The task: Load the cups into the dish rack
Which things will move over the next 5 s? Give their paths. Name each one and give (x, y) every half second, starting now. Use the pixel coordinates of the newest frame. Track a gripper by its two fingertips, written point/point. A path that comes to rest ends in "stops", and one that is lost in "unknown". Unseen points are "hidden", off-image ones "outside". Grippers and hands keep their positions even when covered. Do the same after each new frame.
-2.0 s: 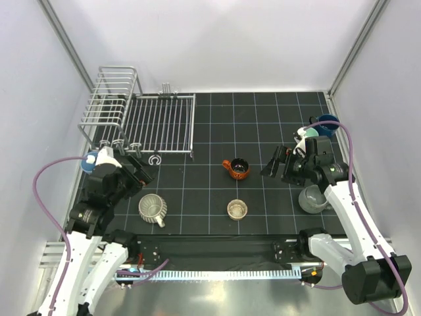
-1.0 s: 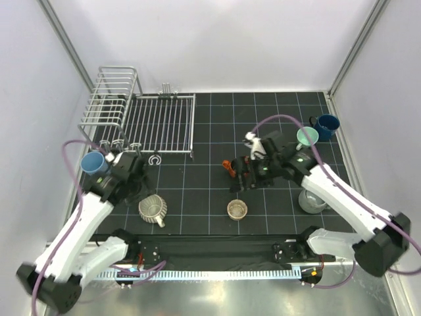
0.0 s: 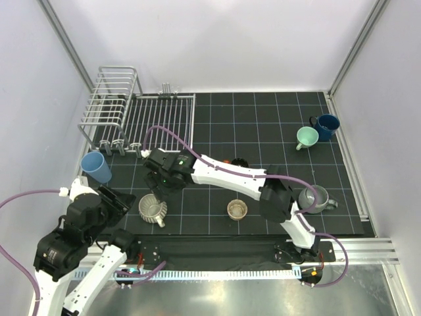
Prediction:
striped cream mug: (153, 209) (153, 209) (160, 204) (180, 179) (211, 149) (203, 144) (200, 143) (202, 135) (204, 131) (205, 128) (206, 123)
robot's left gripper: (125, 205)/(134, 196) (122, 204)/(130, 196) (124, 204)/(133, 200) (148, 214)/(156, 208) (151, 188)/(155, 179) (149, 167)/(153, 155) (153, 178)/(165, 167) (185, 159)/(194, 151) (205, 153)/(212, 147) (207, 149)/(214, 145) (210, 141)/(213, 139)
robot's right gripper: (160, 201)/(175, 191) (157, 205)/(166, 201) (166, 203)/(167, 203) (191, 177)/(192, 177) (215, 150)/(216, 150) (207, 147)/(207, 147) (205, 146)/(206, 146) (206, 140)/(207, 140) (200, 137)/(201, 137) (202, 138)/(202, 138) (200, 132)/(201, 132)

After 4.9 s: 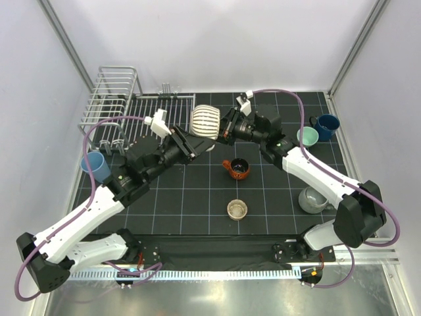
striped cream mug: (206, 123) (204, 126) (201, 129) (198, 129) (189, 123) (179, 115) (171, 111) (161, 109) (154, 105) (145, 103) (141, 103)
robot's left gripper: (209, 142)/(213, 140) (210, 143)/(213, 141) (204, 148)/(206, 147) (201, 149)/(203, 148) (192, 146)/(195, 145) (181, 133)/(185, 132) (169, 125)/(173, 125) (164, 123)/(167, 122) (159, 114)/(162, 113) (146, 115)/(149, 113) (142, 118)/(144, 117)
robot's right gripper: (200, 133)/(201, 133) (199, 133)/(200, 135) (197, 137)/(199, 141) (195, 137)/(198, 141) (197, 142)/(202, 146) (219, 161)/(227, 164) (235, 175)/(243, 176) (245, 180)/(253, 181) (254, 180)/(263, 182) stops

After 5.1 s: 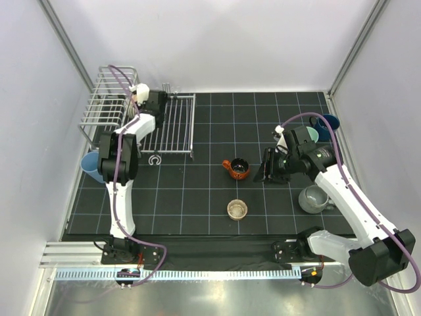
striped cream mug: (140, 103) (132, 107) stops
robot's left gripper: (140, 118)/(143, 116) (135, 119)/(144, 115) (145, 120)/(158, 113) (174, 121)/(190, 116) (175, 147)/(190, 148) (173, 159)/(188, 160) (174, 164)/(189, 163) (174, 164)/(190, 163) (173, 165)/(189, 164) (174, 167)/(190, 166) (174, 168)/(190, 167)
robot's right gripper: (255, 180)/(264, 182) (256, 179)/(264, 181) (257, 178)/(265, 181) (266, 168)/(275, 171) (300, 131)/(309, 137) (273, 127)/(284, 133) (251, 161)/(264, 165) (293, 111)/(307, 119) (295, 127)/(309, 133) (293, 134)/(304, 139) (299, 136)/(299, 136)

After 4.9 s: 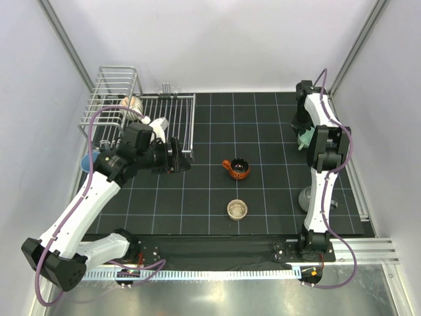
mint green cup: (307, 138) (285, 118) (252, 123) (218, 129) (214, 127) (212, 125) (194, 115) hidden (157, 118) (142, 126) (134, 132)
robot's left gripper: (174, 168)/(190, 166) (186, 162)/(198, 156) (209, 147)/(218, 138) (213, 146)/(221, 138) (216, 144)/(222, 138) (218, 140)/(218, 140) (191, 130)/(192, 130) (181, 129)/(182, 129) (165, 126)/(166, 126) (151, 135)/(152, 134) (145, 141)/(145, 141)
robot's right gripper: (299, 137)/(299, 137) (281, 115)/(281, 115) (218, 112)/(218, 112) (215, 119)/(215, 119) (217, 122)/(217, 122) (215, 121)/(215, 125) (231, 133)/(242, 142) (253, 151)/(266, 158) (260, 159)/(274, 165) (265, 164)/(280, 170) (268, 167)/(283, 173)

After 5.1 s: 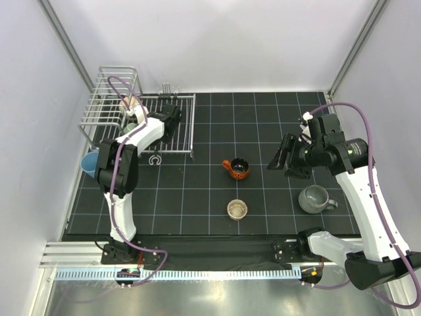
large grey-green mug: (315, 199) (315, 199) (315, 199) (315, 199) (315, 199) (315, 199) (315, 199) (315, 199) (310, 195) (283, 161) (264, 130)
robot's left gripper: (143, 142)/(143, 141) (139, 140)/(140, 139) (136, 141)/(140, 136) (144, 138)/(154, 128) (171, 136)/(191, 125) (182, 165)/(206, 160) (176, 171)/(198, 168) (180, 172)/(201, 172) (181, 173)/(202, 172) (187, 168)/(207, 168) (206, 149)/(220, 159)
robot's right gripper: (269, 168)/(284, 174) (272, 171)/(287, 177) (273, 172)/(288, 179) (275, 174)/(290, 181) (294, 171)/(314, 179) (291, 176)/(312, 184) (294, 187)/(312, 193) (293, 192)/(307, 197) (298, 196)/(298, 196) (276, 155)/(277, 156) (264, 111)/(264, 112)

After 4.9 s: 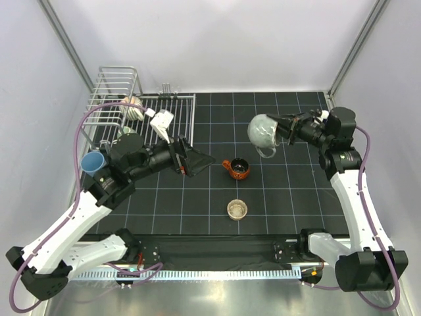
large grey-green mug: (264, 134) (264, 111) (264, 111) (262, 102) (265, 100) (265, 99) (264, 98) (263, 97) (251, 91) (243, 97) (244, 103)
robot's left gripper: (200, 151)/(215, 158) (236, 137)/(242, 151) (255, 118)/(256, 134) (266, 119)/(266, 130) (271, 115)/(272, 124) (275, 116)/(277, 122) (274, 111)/(276, 124) (272, 114)/(274, 119) (256, 113)/(257, 116) (247, 119)/(249, 121) (248, 125)/(249, 127)
robot's right gripper: (266, 117)/(266, 118) (269, 94)/(268, 95) (269, 94)/(268, 95) (267, 87)/(266, 88) (275, 86)/(274, 87) (273, 86)/(273, 87) (273, 85)/(272, 86) (273, 84)/(272, 85) (270, 88)/(258, 101) (264, 89)/(254, 106) (259, 81)/(251, 99)

